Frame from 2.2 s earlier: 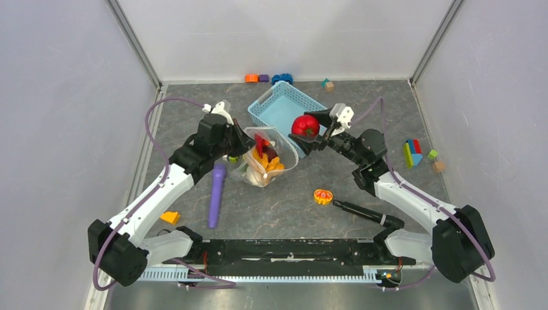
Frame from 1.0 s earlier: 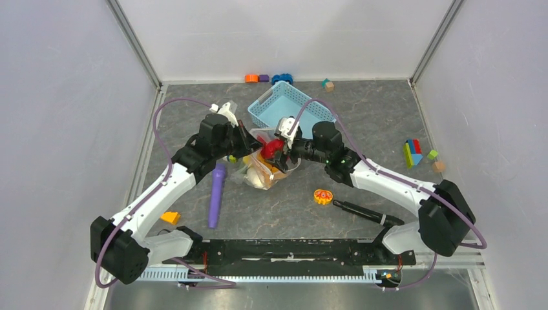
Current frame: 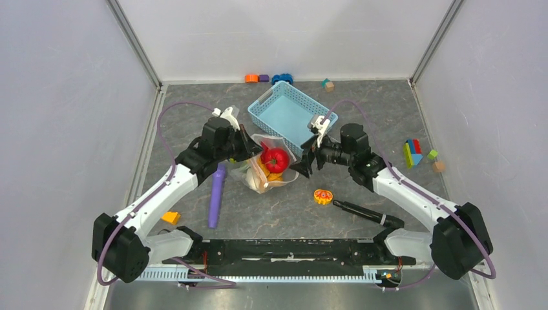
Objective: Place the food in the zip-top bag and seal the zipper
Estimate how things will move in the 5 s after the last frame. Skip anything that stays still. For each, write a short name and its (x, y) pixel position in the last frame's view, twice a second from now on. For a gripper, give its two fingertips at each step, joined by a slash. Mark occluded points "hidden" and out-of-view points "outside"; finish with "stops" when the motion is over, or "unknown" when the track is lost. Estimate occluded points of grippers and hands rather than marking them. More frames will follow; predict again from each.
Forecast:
red tomato: (276, 160) (276, 171) (276, 175) (278, 179) (282, 186) (285, 186) (285, 182) (283, 182) (280, 175) (282, 166) (280, 161)
clear polka-dot zip-top bag with toy food: (266, 164) (266, 172) (267, 175) (269, 175) (274, 174) (276, 174) (272, 172) (270, 171) (268, 164) (271, 157) (272, 155)
robot's left gripper: (263, 149)/(263, 149) (267, 159)/(267, 159) (268, 161)/(268, 161) (270, 161)/(270, 161) (272, 161)/(272, 161) (274, 159)/(274, 159) (272, 156)/(280, 156) (254, 152)/(272, 153) (247, 168)/(264, 174) (265, 189)/(285, 198) (278, 188)/(297, 196)
robot's right gripper: (289, 165)/(300, 147) (289, 172)/(295, 162) (288, 168)/(288, 168) (285, 168)/(285, 168) (286, 165)/(286, 165) (290, 162)/(290, 162) (290, 160)/(290, 160) (287, 158)/(287, 158) (282, 141)/(282, 141) (284, 130)/(284, 130) (288, 133)/(288, 133)

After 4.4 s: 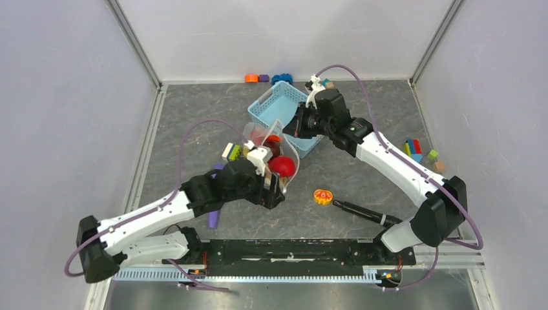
red tomato: (283, 167) (280, 161) (281, 159) (286, 162) (286, 163) (288, 167) (292, 168) (300, 162) (304, 166) (308, 168) (313, 171)
clear polka-dot zip-top bag with toy food: (271, 157) (272, 155) (274, 157) (279, 166) (280, 170) (280, 174) (282, 173) (287, 165) (294, 167) (296, 170) (298, 175)
robot's left gripper: (264, 188)/(284, 197) (279, 187)/(298, 196) (280, 189)/(284, 190) (277, 180)/(277, 180) (271, 181)/(271, 181) (269, 186)/(269, 186) (258, 169)/(258, 169) (255, 152)/(255, 152) (270, 161)/(270, 161) (275, 162)/(275, 162) (279, 174)/(279, 174)
robot's right gripper: (284, 130)/(284, 130) (287, 133)/(287, 133) (291, 135)/(291, 135) (290, 133)/(309, 125) (298, 144)/(314, 123) (286, 156)/(289, 132) (294, 150)/(294, 150) (309, 147)/(309, 147) (301, 151)/(306, 124) (276, 171)/(274, 142) (282, 174)/(280, 164)

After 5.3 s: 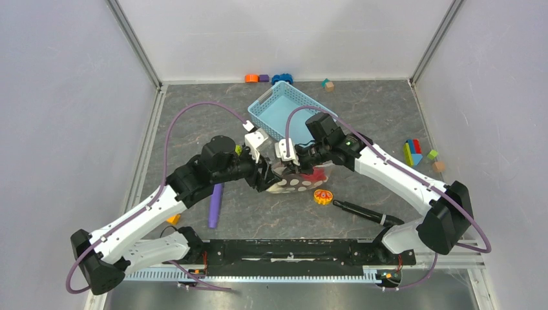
red tomato: (313, 174) (312, 174) (312, 176) (313, 175) (312, 176) (311, 179) (310, 180) (304, 179) (297, 181) stops
clear polka-dot zip-top bag with toy food: (298, 177) (297, 177) (297, 178) (297, 178) (298, 179) (299, 180) (300, 181) (293, 181) (286, 183) stops
robot's left gripper: (272, 165)/(282, 177) (259, 163)/(276, 180) (269, 163)/(275, 170) (275, 170)/(275, 170) (276, 171)/(276, 171) (275, 173)/(275, 173) (275, 173)/(275, 173) (270, 171)/(270, 171) (265, 170)/(265, 170) (265, 169)/(269, 174) (276, 172)/(276, 172)
robot's right gripper: (282, 173)/(282, 173) (281, 170)/(281, 170) (281, 170)/(281, 170) (281, 173)/(280, 163) (276, 167)/(275, 153) (272, 170)/(271, 158) (271, 167)/(271, 167) stops

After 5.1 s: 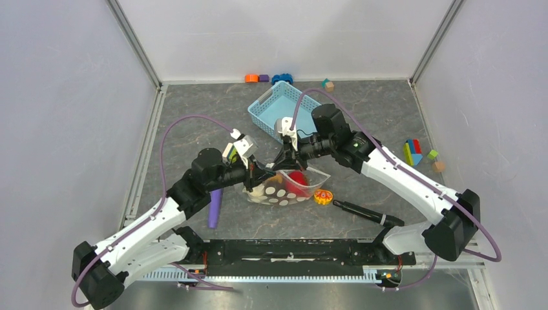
red tomato: (296, 183) (295, 182) (293, 180) (291, 182) (289, 184) (287, 184) (286, 184) (284, 183) (283, 182) stops
clear polka-dot zip-top bag with toy food: (285, 186) (283, 185) (280, 183) (279, 184) (277, 185) (275, 184) (274, 184) (271, 183) (269, 182) stops
robot's left gripper: (276, 172)/(276, 172) (272, 169)/(272, 169) (269, 168)/(269, 168) (265, 169)/(265, 169) (261, 170)/(261, 170) (258, 169)/(258, 169) (256, 168)/(256, 168) (255, 167)/(255, 167) (252, 165)/(252, 165) stops
robot's right gripper: (272, 166)/(272, 166) (272, 164)/(272, 164) (273, 163)/(273, 163) (275, 166)/(275, 166) (277, 168)/(277, 168) (280, 168)/(280, 168) (283, 170)/(283, 170) (289, 170)/(289, 170) (294, 170)/(294, 170) (297, 170)/(297, 170) (298, 170)/(298, 170)

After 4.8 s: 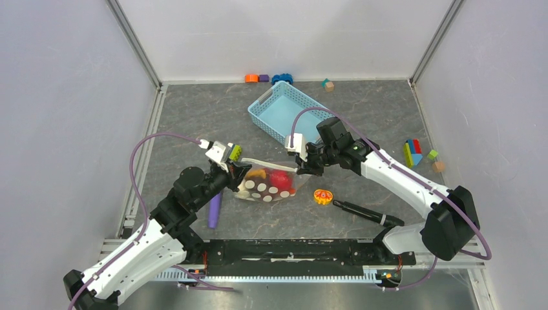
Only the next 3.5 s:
robot's left gripper: (250, 163)/(250, 163) (248, 162)/(248, 162) (246, 162)/(246, 162) (244, 161)/(244, 161) (242, 161)/(242, 161) (252, 161)/(252, 161) (251, 170)/(254, 170) (233, 161)/(258, 157)
robot's right gripper: (298, 170)/(298, 170) (299, 170)/(299, 170) (303, 171)/(303, 171) (308, 169)/(308, 169) (312, 168)/(312, 168) (307, 170)/(307, 170) (308, 180)/(308, 179) (312, 166)/(329, 150)

